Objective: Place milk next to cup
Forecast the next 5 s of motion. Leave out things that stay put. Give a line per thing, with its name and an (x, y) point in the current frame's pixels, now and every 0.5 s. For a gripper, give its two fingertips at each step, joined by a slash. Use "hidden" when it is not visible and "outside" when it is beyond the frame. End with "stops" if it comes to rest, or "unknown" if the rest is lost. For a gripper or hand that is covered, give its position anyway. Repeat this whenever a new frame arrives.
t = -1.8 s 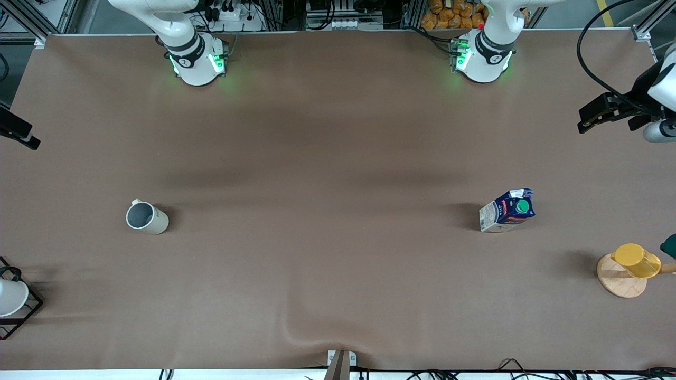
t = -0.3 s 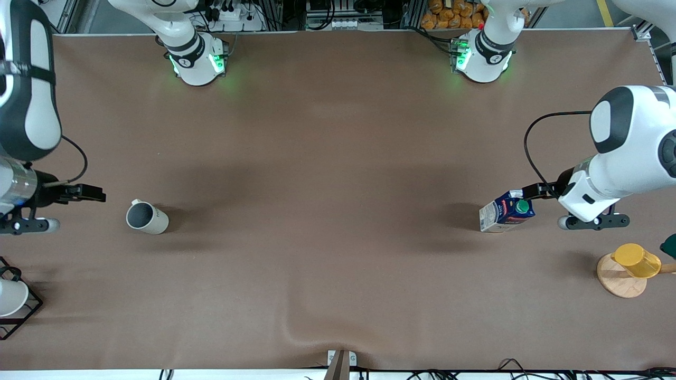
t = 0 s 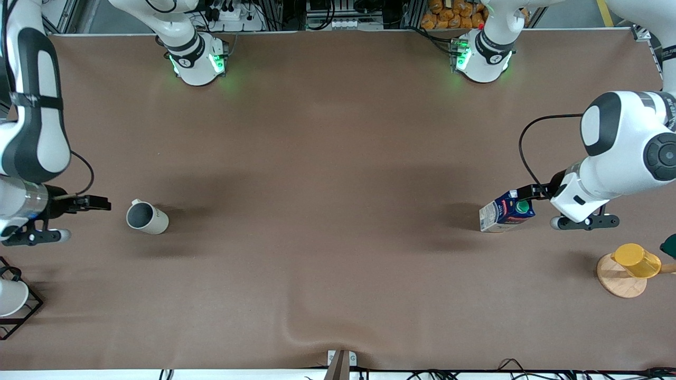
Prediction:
white-grey mug: (147, 217) (147, 217) (148, 217) (154, 218) (171, 217) (222, 211) (283, 205) (319, 206) (339, 205) stops
blue and white milk carton: (506, 211) (506, 211) (506, 211) (507, 212) (508, 213) (510, 212) (506, 208) (505, 206) (505, 204) (504, 201) (489, 197)
robot's left gripper: (521, 198)/(555, 196) (512, 205)/(545, 203) (508, 206)/(539, 204) (510, 208)/(530, 207) (514, 209)/(526, 208) (517, 204)/(531, 204) (517, 199)/(531, 199) (515, 196)/(530, 197) (515, 195)/(530, 196) (514, 190)/(529, 191) (503, 187)/(518, 188)
robot's right gripper: (75, 209)/(108, 206) (97, 221)/(125, 218) (126, 220)/(136, 219) (132, 221)/(133, 221) (148, 217)/(149, 217) (204, 207)/(205, 208) (275, 199)/(276, 199) (315, 198)/(316, 198) (332, 195)/(334, 196) (320, 189)/(338, 203) (273, 192)/(298, 211)

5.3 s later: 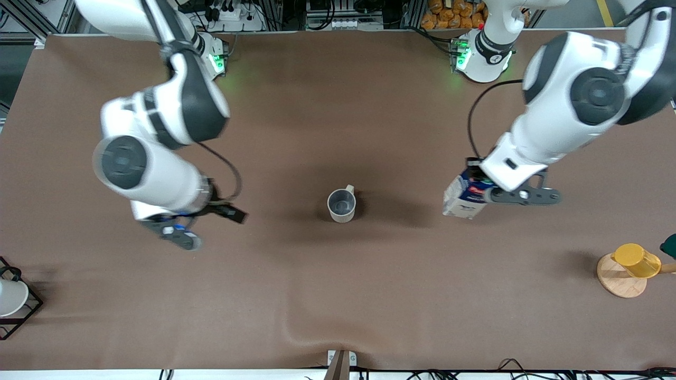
blue and white milk carton: (467, 192) (411, 177) (366, 165) (356, 168) (352, 171) stops
robot's left gripper: (475, 179)/(490, 180) (384, 158)/(397, 156) (355, 154)/(368, 153) (349, 158)/(361, 157) (345, 162)/(358, 161) (341, 167)/(356, 166) (330, 164)/(360, 163) (389, 158)/(428, 153) (506, 178)/(547, 169) (558, 160)/(601, 152) (579, 148)/(622, 143)
robot's right gripper: (210, 200)/(241, 216) (96, 214)/(132, 221) (43, 200)/(80, 203) (38, 168)/(71, 173) (42, 161)/(74, 165) (37, 157)/(73, 161) (27, 147)/(68, 153) stops

